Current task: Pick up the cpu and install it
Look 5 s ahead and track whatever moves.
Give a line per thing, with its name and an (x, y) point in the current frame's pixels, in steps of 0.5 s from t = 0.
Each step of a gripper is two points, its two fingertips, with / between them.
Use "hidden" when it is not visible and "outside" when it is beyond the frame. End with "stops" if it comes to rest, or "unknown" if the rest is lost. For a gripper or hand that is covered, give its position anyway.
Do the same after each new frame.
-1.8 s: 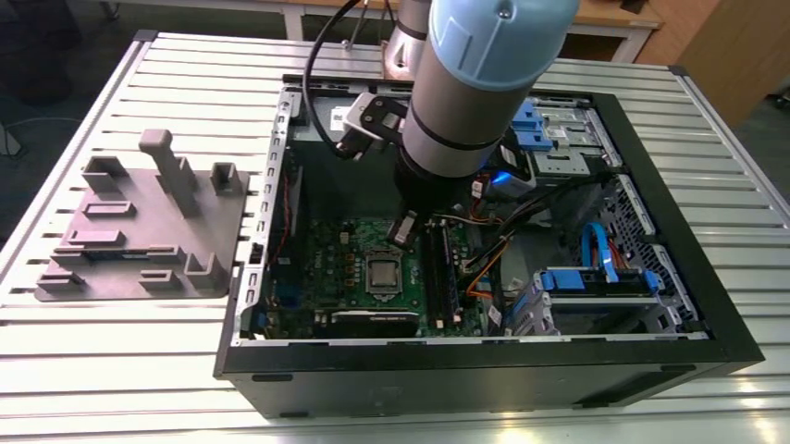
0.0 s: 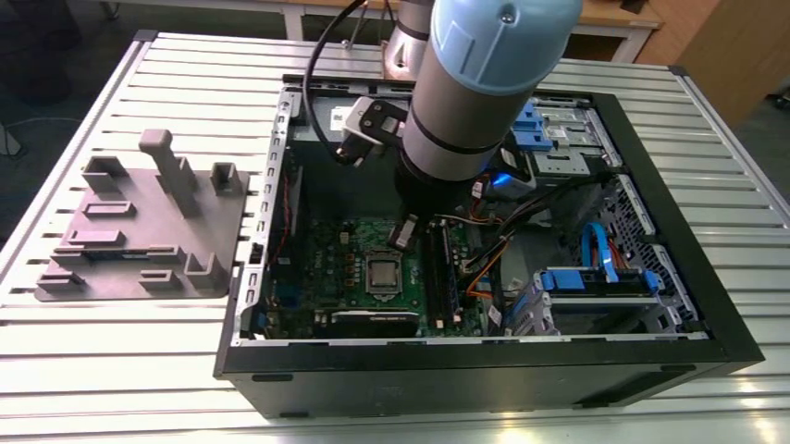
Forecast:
gripper: (410, 236)/(410, 236) (410, 237)/(409, 237) (410, 240)/(410, 240) (409, 242)/(409, 243) (409, 244)/(409, 244) (408, 248)/(408, 248) (407, 250)/(407, 250) (407, 252)/(407, 252) stops

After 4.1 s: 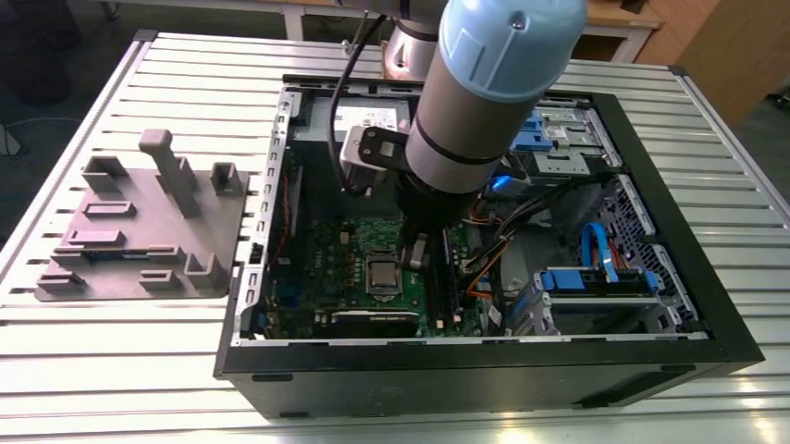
gripper: (408, 255)/(408, 256) (409, 256)/(409, 257) (410, 257)/(410, 258) (410, 258)/(410, 259) (410, 260)/(410, 260) (410, 262)/(410, 263) (409, 265)/(409, 266) (409, 269)/(409, 270) (409, 273)/(409, 273) (409, 277)/(409, 277) (409, 279)/(409, 280)

